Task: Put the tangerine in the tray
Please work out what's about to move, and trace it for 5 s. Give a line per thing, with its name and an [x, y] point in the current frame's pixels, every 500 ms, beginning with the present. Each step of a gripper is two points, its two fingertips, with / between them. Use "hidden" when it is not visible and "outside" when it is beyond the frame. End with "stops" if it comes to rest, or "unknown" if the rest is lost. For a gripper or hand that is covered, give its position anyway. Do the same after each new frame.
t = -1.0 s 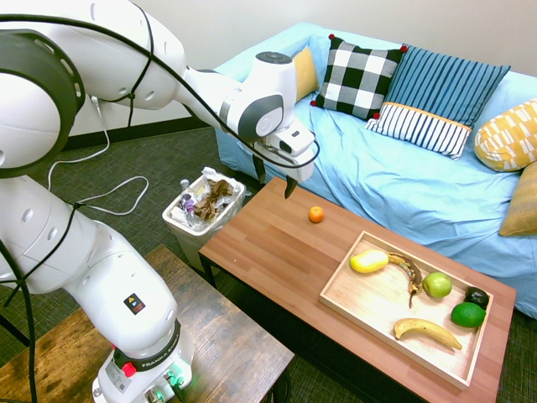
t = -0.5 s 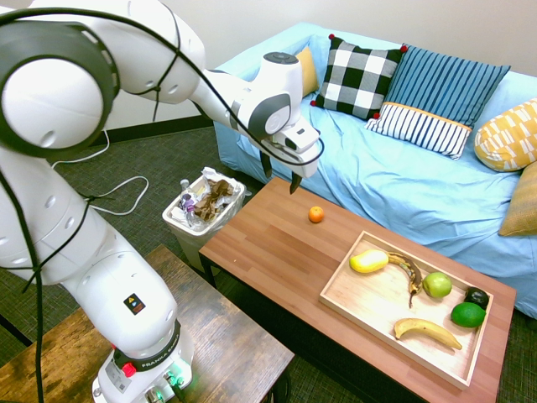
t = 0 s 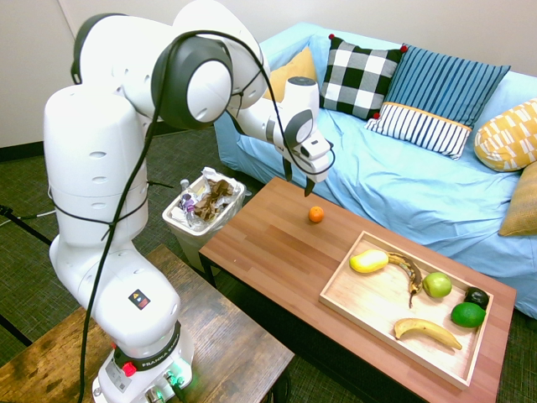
orange tangerine: [316, 214] [316, 214] [316, 214] [316, 214] [316, 212] [327, 205] [353, 215] [375, 258] [381, 283] [378, 285] [378, 287]
gripper: [307, 193]/[291, 179] [317, 204]/[303, 190] [321, 214]/[309, 201] [322, 221]/[310, 207] [320, 218]/[312, 208] [325, 201]/[320, 195] [357, 215]/[352, 207] [379, 268]/[377, 258] [381, 285]/[380, 276] [379, 287]/[377, 279] [378, 288]/[376, 280]

